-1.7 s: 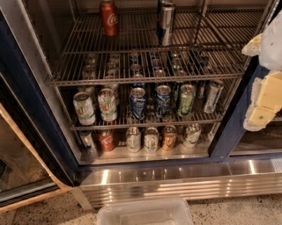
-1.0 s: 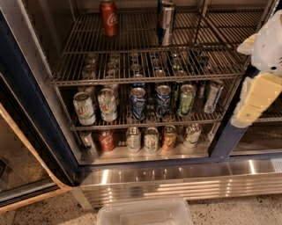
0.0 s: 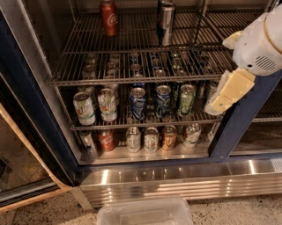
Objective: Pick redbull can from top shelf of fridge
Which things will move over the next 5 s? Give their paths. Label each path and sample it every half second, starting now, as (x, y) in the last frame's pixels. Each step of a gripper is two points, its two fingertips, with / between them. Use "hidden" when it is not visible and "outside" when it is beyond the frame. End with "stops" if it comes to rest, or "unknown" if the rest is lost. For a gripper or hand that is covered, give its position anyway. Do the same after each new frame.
robot gripper with yellow fingers: (208, 112)/(223, 44) (198, 105)/(223, 38) (181, 92)/(217, 29) (169, 80)/(210, 22) (162, 78)/(208, 25) (153, 72)/(204, 29) (146, 61)/(200, 27) (145, 54)/(198, 24) (144, 51)/(197, 21) (144, 46)/(196, 18) (145, 40)/(194, 19)

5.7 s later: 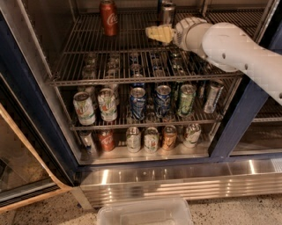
silver and blue Red Bull can: (167, 24) (167, 24) (167, 24) (167, 24) (167, 24) (167, 24) (166, 24) (166, 25) (167, 26) (165, 26) (153, 23)
robot gripper with yellow fingers: (147, 32)/(190, 20) (146, 28)/(190, 19) (145, 26)/(190, 18) (145, 25)/(189, 18) (145, 25)/(189, 18) (144, 25)/(188, 18) (150, 23)/(181, 19) (156, 21)/(174, 19) (157, 22)/(174, 20) (156, 23)/(174, 21) (141, 20)/(165, 16)

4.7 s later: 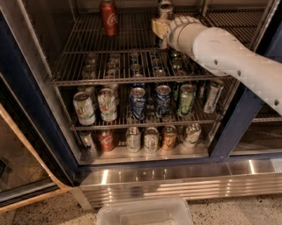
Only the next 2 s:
silver and blue Red Bull can: (163, 26) (153, 24) (152, 25) (151, 34) (152, 47)
robot gripper with yellow fingers: (154, 23)/(172, 20) (141, 21)/(164, 17) (140, 22)/(163, 18) (139, 31)/(163, 26) (140, 43)/(167, 41)

